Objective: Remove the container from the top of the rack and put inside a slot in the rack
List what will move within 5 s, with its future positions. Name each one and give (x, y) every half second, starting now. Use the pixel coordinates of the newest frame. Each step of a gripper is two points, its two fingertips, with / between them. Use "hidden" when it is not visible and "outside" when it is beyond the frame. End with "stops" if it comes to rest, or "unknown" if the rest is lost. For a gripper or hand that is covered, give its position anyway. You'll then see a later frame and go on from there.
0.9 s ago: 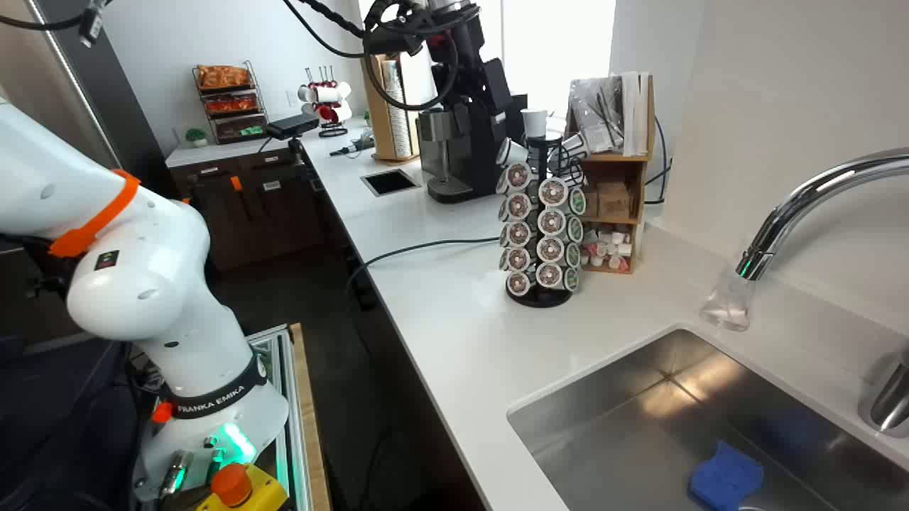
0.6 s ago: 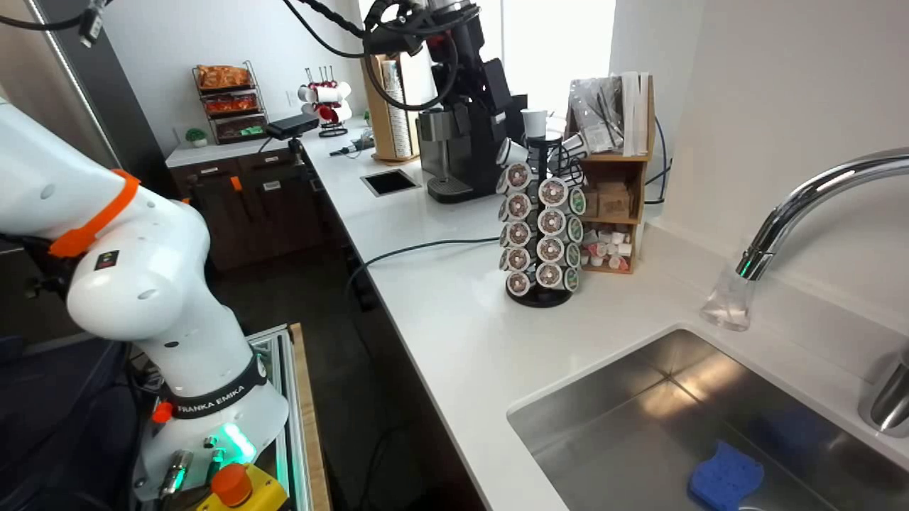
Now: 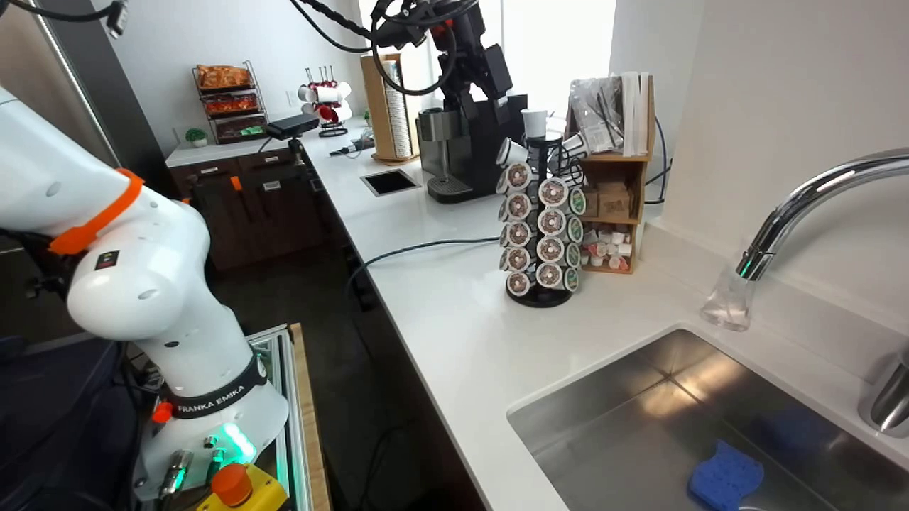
white coffee pod with green lid: (534, 124) (534, 124) (534, 124) (534, 124) (534, 124) (540, 121) (559, 113) (578, 105) (565, 105) (548, 107) (552, 119)
gripper: (504, 122)/(474, 119) (520, 114)/(493, 111) (536, 110)/(508, 107) (544, 115)/(521, 111) (548, 115)/(526, 111) (549, 115)/(533, 113) (557, 87)/(541, 84) (602, 92)/(590, 75) (568, 109)/(564, 82) (554, 112)/(551, 85) (563, 125)/(563, 96)

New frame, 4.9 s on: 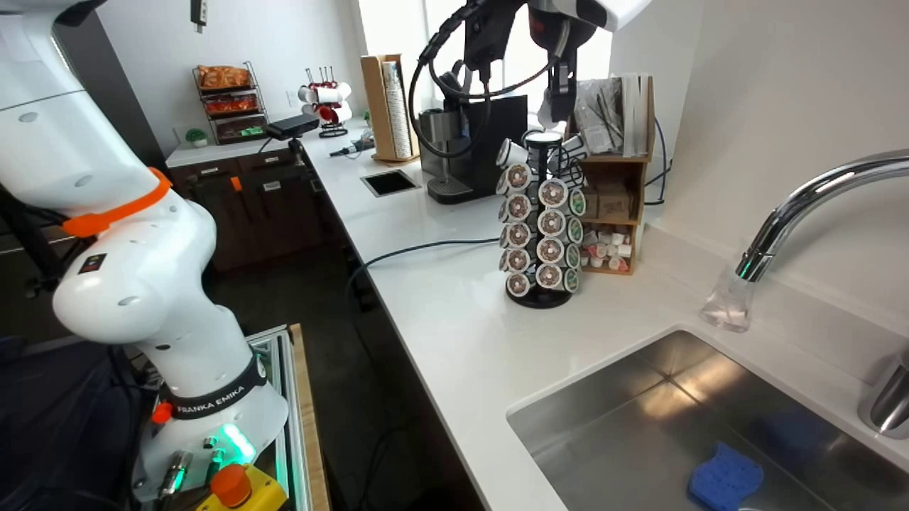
white coffee pod with green lid: (552, 114) (552, 134) (552, 147) (552, 150) (552, 155) stops
gripper: (560, 120)/(558, 92) (563, 149)/(567, 119) (552, 173)/(560, 144) (557, 171)/(565, 142) (558, 175)/(566, 146) (562, 175)/(570, 146) (559, 175)/(567, 146) (556, 177)/(565, 148) (553, 176)/(562, 148) (548, 185)/(562, 136) (523, 157)/(532, 104)

